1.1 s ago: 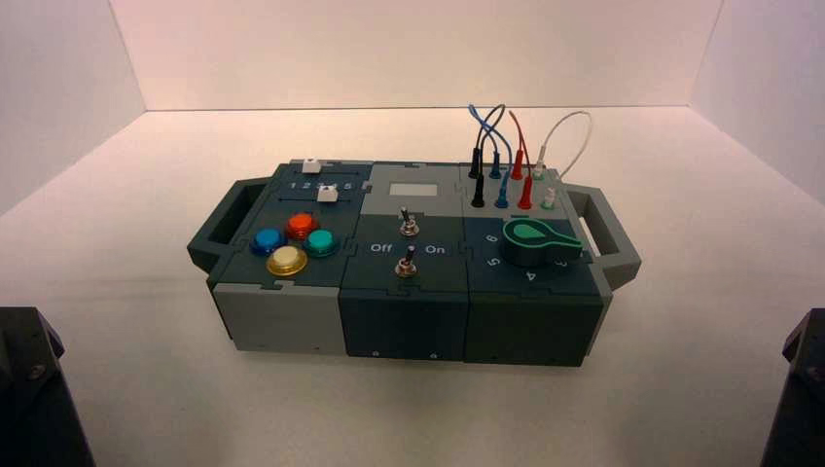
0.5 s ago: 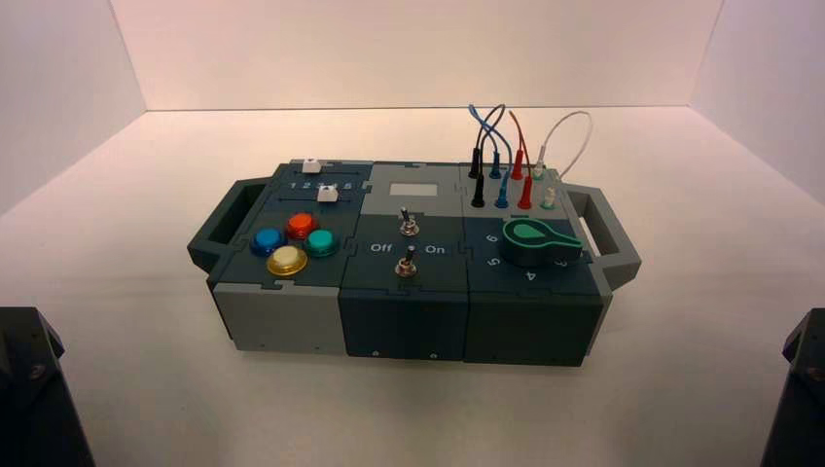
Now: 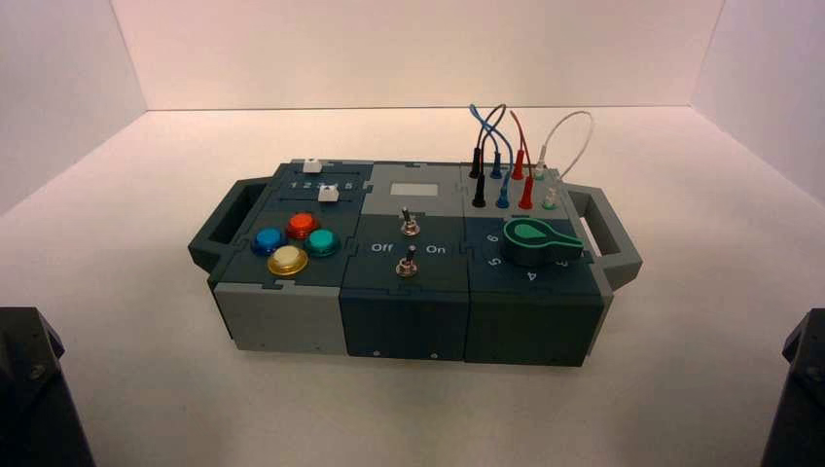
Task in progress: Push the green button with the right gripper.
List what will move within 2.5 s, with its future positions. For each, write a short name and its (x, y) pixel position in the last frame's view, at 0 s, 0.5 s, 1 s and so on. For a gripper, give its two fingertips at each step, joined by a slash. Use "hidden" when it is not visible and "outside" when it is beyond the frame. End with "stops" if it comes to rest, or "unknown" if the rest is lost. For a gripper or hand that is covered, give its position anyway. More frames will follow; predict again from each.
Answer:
left gripper: outside (189, 30)/(195, 27) (185, 58)/(192, 54) (175, 69)/(183, 64) stops
right gripper: outside (503, 55)/(509, 59) (398, 137)/(405, 140) (328, 196)/(336, 198) (323, 221)/(331, 223) (326, 240)/(334, 241)

